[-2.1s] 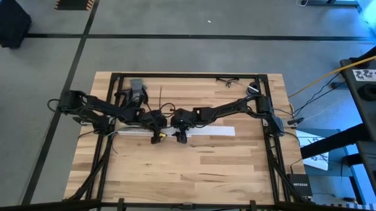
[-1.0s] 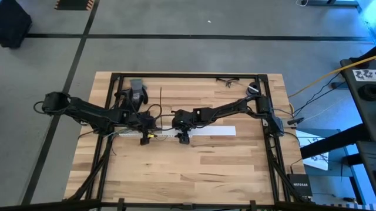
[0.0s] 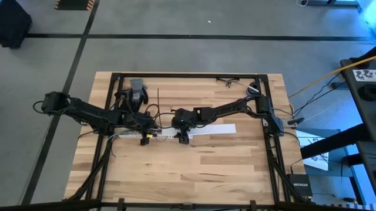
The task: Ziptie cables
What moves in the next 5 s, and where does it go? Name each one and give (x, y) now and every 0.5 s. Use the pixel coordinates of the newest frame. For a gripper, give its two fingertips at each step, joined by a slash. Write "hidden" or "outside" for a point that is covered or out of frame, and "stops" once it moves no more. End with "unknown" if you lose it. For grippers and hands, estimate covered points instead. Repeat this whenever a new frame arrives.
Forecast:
robot's left gripper: (159, 129)/(159, 135) (160, 129)/(160, 135) (160, 129)/(160, 135) (160, 129)/(160, 135) (162, 127)/(162, 136) (163, 127)/(163, 136) (164, 126)/(164, 135) (158, 129)/(158, 138) (159, 127)/(159, 136) (158, 127)/(158, 136) (151, 127)/(151, 136)
robot's right gripper: (172, 138)/(173, 131) (171, 139)/(172, 132) (170, 138)/(170, 131) (174, 137)/(174, 129) (175, 137)/(175, 129) (175, 138)/(175, 130) (173, 135)/(173, 123) (171, 135)/(170, 123) (165, 137)/(166, 124) stops

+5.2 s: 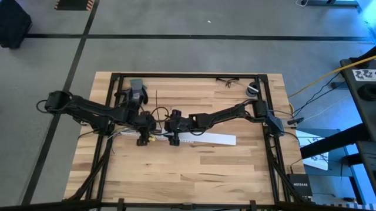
robot's left gripper: (152, 127)/(151, 137) (157, 132)/(157, 141) (160, 130)/(159, 139) (159, 134)/(158, 142) (159, 136)/(157, 145) (159, 134)/(157, 144) (155, 135)/(154, 145) (151, 132)/(150, 143) (154, 137)/(152, 147) (151, 136)/(150, 146) (150, 130)/(150, 141)

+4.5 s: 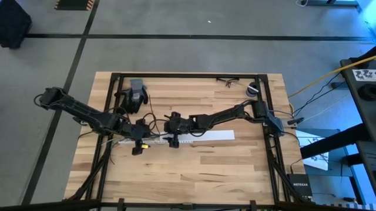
flat white duct cover: (197, 136) (197, 136) (197, 136) (197, 136) (197, 135) (197, 135) (195, 135) (190, 135) (185, 135) (181, 135) (182, 135)
robot's right gripper: (164, 137)/(166, 125) (164, 138)/(165, 125) (164, 138)/(166, 125) (163, 137)/(165, 125) (175, 140)/(176, 128) (176, 142)/(176, 131) (174, 140)/(174, 132) (167, 139)/(167, 132) (158, 139)/(159, 132) (159, 141)/(159, 133) (164, 141)/(164, 132)

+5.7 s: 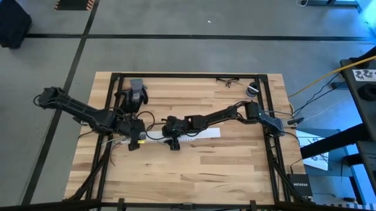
robot's left gripper: (142, 129)/(144, 140) (145, 128)/(145, 139) (145, 137)/(145, 148) (146, 141)/(146, 152) (148, 143)/(147, 154) (138, 141)/(140, 152) (141, 135)/(142, 146) (139, 137)/(141, 147) (120, 133)/(123, 143) (143, 119)/(145, 131) (143, 132)/(144, 143)

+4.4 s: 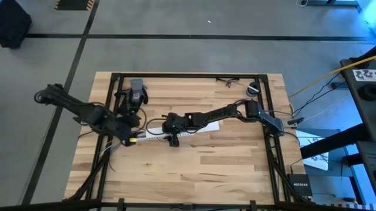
white slotted cable duct: (158, 137) (159, 137) (159, 138) (160, 137) (164, 135) (167, 134) (169, 134) (169, 135) (169, 135) (170, 135) (176, 135)
bundle of thin cables: (132, 140) (132, 140) (132, 143) (133, 142) (135, 140) (138, 139) (140, 139) (140, 140) (140, 140) (140, 141) (145, 141)
robot's left gripper: (140, 119)/(142, 131) (143, 131)/(145, 142) (141, 135)/(142, 145) (140, 135)/(142, 144) (147, 132)/(148, 138) (149, 131)/(150, 138) (151, 132)/(153, 139) (152, 133)/(153, 140) (145, 133)/(147, 143) (144, 136)/(145, 145) (150, 136)/(151, 143)
robot's right gripper: (164, 138)/(164, 129) (164, 138)/(164, 129) (164, 139)/(164, 129) (164, 138)/(164, 129) (168, 137)/(167, 127) (163, 137)/(161, 128) (158, 139)/(157, 131) (157, 139)/(156, 131) (157, 138)/(157, 130) (158, 139)/(157, 131) (154, 139)/(153, 131)

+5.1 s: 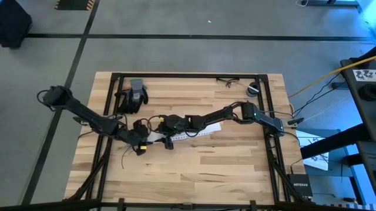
robot's left gripper: (152, 135)/(153, 142) (152, 134)/(153, 143) (142, 134)/(143, 144) (146, 137)/(147, 144) (151, 137)/(152, 144) (152, 136)/(153, 143) (152, 135)/(153, 142) (152, 136)/(153, 143) (147, 138)/(148, 145) (144, 135)/(145, 145) (139, 133)/(140, 142)
robot's right gripper: (153, 139)/(153, 131) (154, 138)/(154, 130) (155, 139)/(155, 131) (156, 139)/(155, 131) (153, 139)/(153, 131) (154, 139)/(154, 131) (154, 139)/(154, 131) (153, 141)/(153, 131) (153, 141)/(152, 128) (155, 139)/(154, 127) (161, 136)/(160, 124)

